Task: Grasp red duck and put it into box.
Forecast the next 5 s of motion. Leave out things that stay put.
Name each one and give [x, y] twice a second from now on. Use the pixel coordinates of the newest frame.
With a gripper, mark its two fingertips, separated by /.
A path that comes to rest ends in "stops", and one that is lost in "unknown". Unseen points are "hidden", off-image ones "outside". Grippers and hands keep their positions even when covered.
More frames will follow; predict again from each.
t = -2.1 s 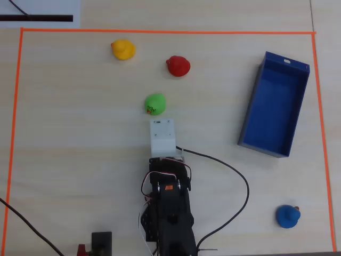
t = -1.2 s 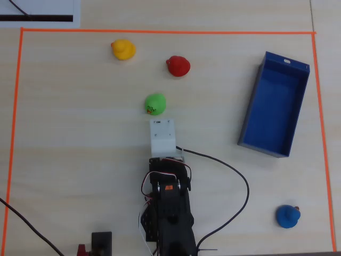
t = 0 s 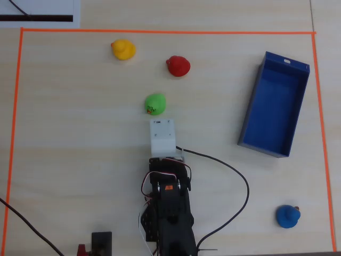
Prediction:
gripper: [165, 161]/[160, 161] [165, 161]/[160, 161] [164, 135]/[163, 135] [180, 98]/[174, 98] [182, 70]/[166, 69] [179, 63]/[163, 61] [184, 63]/[161, 62] [184, 61]/[161, 61] [183, 64]/[161, 63] [184, 60]/[177, 60] [191, 63]/[187, 63]

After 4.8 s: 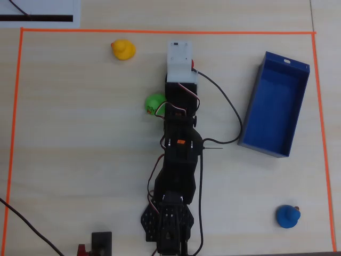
red duck: [183, 63] hidden hidden hidden hidden [274, 95] hidden [274, 95] stops
gripper: [185, 62]/[181, 62] [206, 73]/[201, 72] [282, 93]/[279, 90] [292, 87]/[289, 84] [284, 92]/[278, 87] [295, 87]/[286, 75] [268, 84]/[262, 76] [177, 136]/[173, 135] [165, 154]/[165, 154] [164, 153]/[164, 153] [164, 157]/[164, 157]

